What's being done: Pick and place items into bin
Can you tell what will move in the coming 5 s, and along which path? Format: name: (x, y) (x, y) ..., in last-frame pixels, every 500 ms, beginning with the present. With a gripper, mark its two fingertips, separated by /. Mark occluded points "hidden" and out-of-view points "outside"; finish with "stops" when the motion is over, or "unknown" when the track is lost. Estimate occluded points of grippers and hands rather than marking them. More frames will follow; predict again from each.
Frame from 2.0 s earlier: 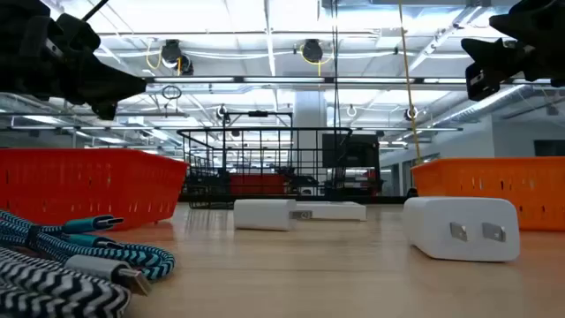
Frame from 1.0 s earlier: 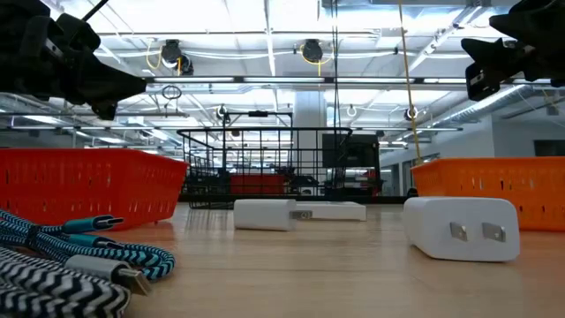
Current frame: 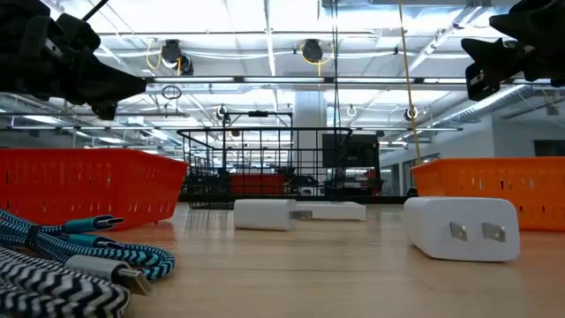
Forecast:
large white charger: (461, 229) (461, 229) (461, 229) (461, 229) (461, 229) (461, 229) (461, 229) (461, 229) (450, 228) (423, 228) (396, 227)
robot's left gripper: (147, 86)/(145, 84) (147, 86)/(145, 84) (147, 86)/(145, 84) (147, 87)/(145, 84) (147, 87)/(145, 84) (148, 83)/(146, 81) (149, 65)/(147, 63) (149, 65)/(148, 61) (152, 76)/(151, 73) stops
robot's right gripper: (491, 36)/(466, 54) (491, 36)/(466, 54) (492, 20)/(466, 37) outside outside/(442, 10) outside outside (460, 51)/(407, 96) (463, 182)/(402, 180) (474, 194)/(409, 192) (479, 238)/(406, 223)

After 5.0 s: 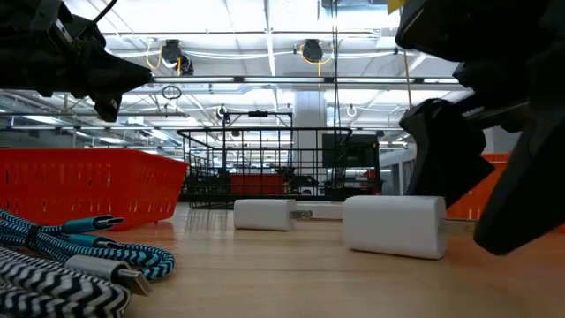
large white charger: (396, 227) (394, 228) (392, 230) (364, 190) (318, 122) (283, 16) (281, 46) (261, 103) (263, 139) (264, 160) (263, 188)
robot's right gripper: (479, 238)/(406, 223) (418, 185)/(372, 198) (423, 231)/(375, 222) (387, 242)/(359, 233) (306, 115)/(299, 124) (270, 15)/(276, 21) (271, 42)/(277, 47) (255, 102)/(260, 103) (262, 133)/(267, 134) (260, 167)/(264, 167) (262, 187)/(267, 186)

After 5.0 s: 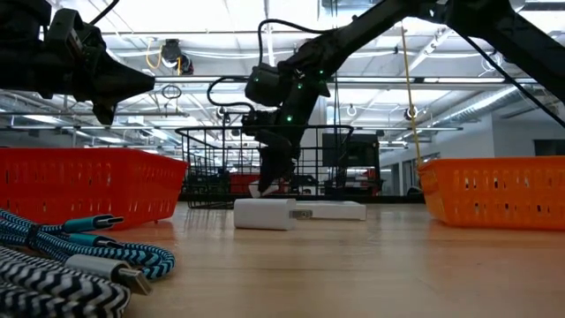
small white charger: (267, 215) (267, 215) (267, 215) (267, 215) (267, 215) (267, 215) (267, 215) (269, 214) (264, 207) (259, 124) hidden
robot's left gripper: (156, 85)/(155, 82) (156, 85)/(155, 82) (156, 86)/(155, 83) (155, 90)/(155, 87) (155, 93)/(154, 90) (153, 92)/(152, 89) (153, 92)/(152, 89) (156, 105)/(155, 103) stops
robot's right gripper: (262, 187)/(267, 186) (264, 192)/(269, 192) (260, 190)/(266, 192) (258, 157)/(265, 158) (260, 90)/(265, 95) (257, 72)/(261, 86) (266, 155)/(271, 161) (258, 207)/(264, 203) (269, 212)/(270, 212) (250, 128)/(253, 133) outside

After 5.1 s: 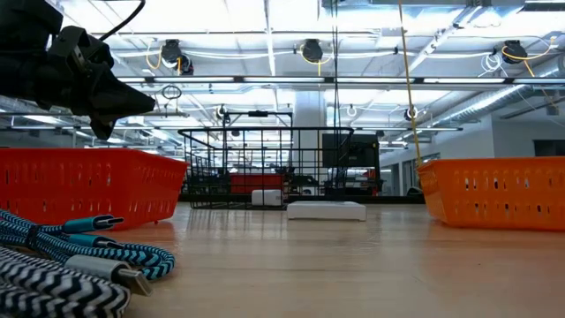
small white charger: hidden (274, 74) (273, 133) (285, 175) (283, 187) (285, 191) (287, 196) (289, 200) (289, 200) (289, 200) hidden
robot's right gripper: outside (269, 69)/(275, 73) (270, 129)/(276, 131) (282, 173)/(289, 173) (281, 181)/(289, 183) (278, 172)/(288, 175) (276, 117)/(287, 125) (272, 103)/(283, 125) (208, 167)/(229, 192) (119, 154)/(162, 190) (99, 248)/(142, 249)

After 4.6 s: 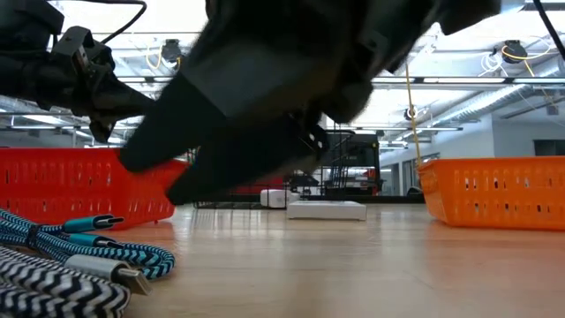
teal braided cable: (75, 245) (72, 245) (73, 243) (127, 227) (180, 165) (190, 111) (189, 81) (184, 57) (171, 57) (150, 89) (128, 106)
black and white braided cable: (62, 286) (62, 286) (70, 290) (79, 295) stops
robot's left gripper: (157, 109)/(157, 106) (158, 108)/(157, 106) (158, 109)/(157, 106) (160, 102)/(160, 99) (159, 92)/(157, 81) (156, 78)/(142, 46) (148, 75)/(132, 44) (145, 73)/(128, 41) (146, 70)/(129, 38) (148, 57)/(130, 25) (148, 58)/(130, 26)
robot's right gripper: (122, 155)/(165, 189) (110, 258)/(148, 254) (192, 287)/(196, 284) (248, 235)/(248, 235) (291, 139)/(291, 139) (276, 42)/(276, 42) (257, 50)/(257, 50) (242, 49)/(242, 49) (237, 58)/(237, 58) (210, 81)/(210, 81) (188, 90)/(188, 90)

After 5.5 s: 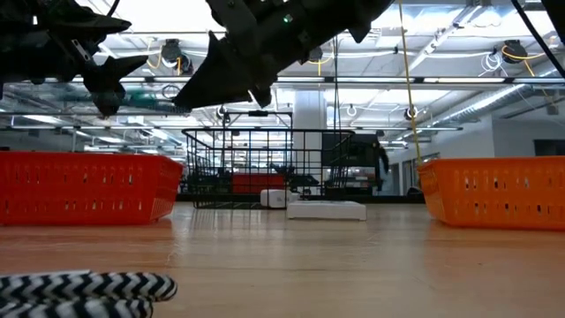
teal braided cable: (110, 99) (69, 201) stops
robot's left gripper: (148, 58)/(130, 26) (148, 58)/(130, 27) (146, 62)/(128, 30) (140, 63)/(126, 41) (188, 20)/outside outside outside (208, 2)/outside (161, 44)/(120, 7) outside (95, 145)/outside
robot's right gripper: (178, 95)/(179, 97) (170, 84)/(179, 92) (181, 41)/(182, 66) (219, 85)/(219, 104) (254, 116)/(252, 131) (257, 116)/(256, 127) (312, 33)/(311, 50) outside/(351, 12) outside/(352, 14) (367, 20)/(361, 39) (363, 7)/(357, 28)

